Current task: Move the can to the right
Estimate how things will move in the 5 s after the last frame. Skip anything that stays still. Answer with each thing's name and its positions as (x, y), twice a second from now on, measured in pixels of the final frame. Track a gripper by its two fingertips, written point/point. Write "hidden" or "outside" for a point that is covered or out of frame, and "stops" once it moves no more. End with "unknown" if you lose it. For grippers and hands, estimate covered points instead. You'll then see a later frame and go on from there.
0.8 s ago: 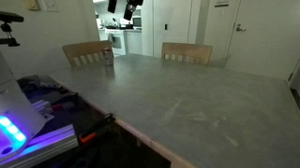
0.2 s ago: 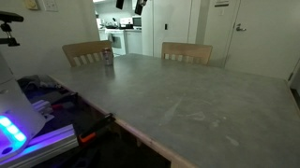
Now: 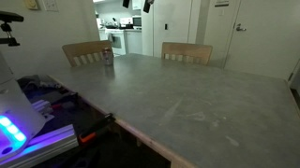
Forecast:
gripper: (147, 12)/(127, 8) (153, 10)/(133, 6) (147, 9)/(128, 4) (142, 9)/(123, 4) (120, 11)/(102, 7) (114, 21)/(98, 19) (107, 25)/(92, 23) (104, 34)/(90, 34) (105, 41)/(92, 43) (111, 43)/(99, 45) (114, 45)/(102, 47)

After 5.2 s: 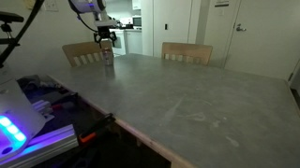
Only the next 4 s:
silver and red soda can: (108, 56) (108, 56) (107, 56) (108, 56) (121, 54) (140, 52) (153, 55) (156, 59) (155, 62)
gripper: (113, 46)/(102, 48) (113, 49)/(101, 50) (110, 52)/(102, 53) (111, 52)/(103, 53) (123, 49)/(115, 50) (144, 46)/(135, 48) (158, 49)/(148, 49) (161, 54)/(151, 54) (160, 57)/(150, 56)

